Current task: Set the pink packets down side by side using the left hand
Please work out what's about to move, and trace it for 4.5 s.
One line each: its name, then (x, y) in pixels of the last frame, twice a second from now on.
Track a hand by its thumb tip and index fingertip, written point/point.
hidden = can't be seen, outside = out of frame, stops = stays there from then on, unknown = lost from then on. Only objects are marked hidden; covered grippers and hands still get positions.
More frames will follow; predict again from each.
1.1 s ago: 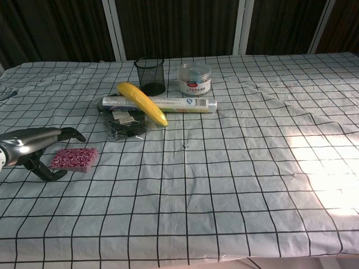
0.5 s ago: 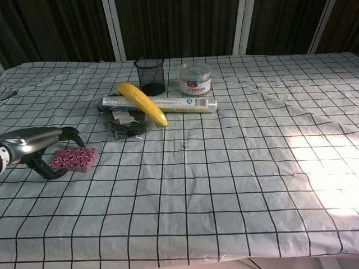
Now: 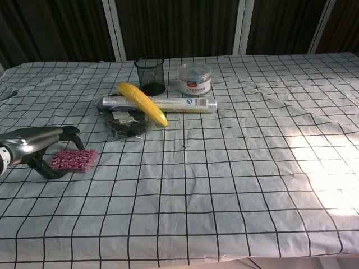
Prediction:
pink patterned packet: (73, 159) (45, 143) (9, 159) (5, 169) stops
pink patterned packet: (74, 161) (74, 161) (74, 161) (74, 161) (74, 161) (74, 161) (74, 161) (67, 163) (46, 169) (37, 188)
left five-fingered robot hand: (68, 170)/(82, 149) (40, 155)/(57, 132) (5, 164)/(24, 141) outside (38, 174)/(59, 140) (61, 175)/(79, 146) (66, 173)/(82, 150) (60, 175)/(76, 152) (38, 182)/(58, 156) (27, 202)/(50, 174)

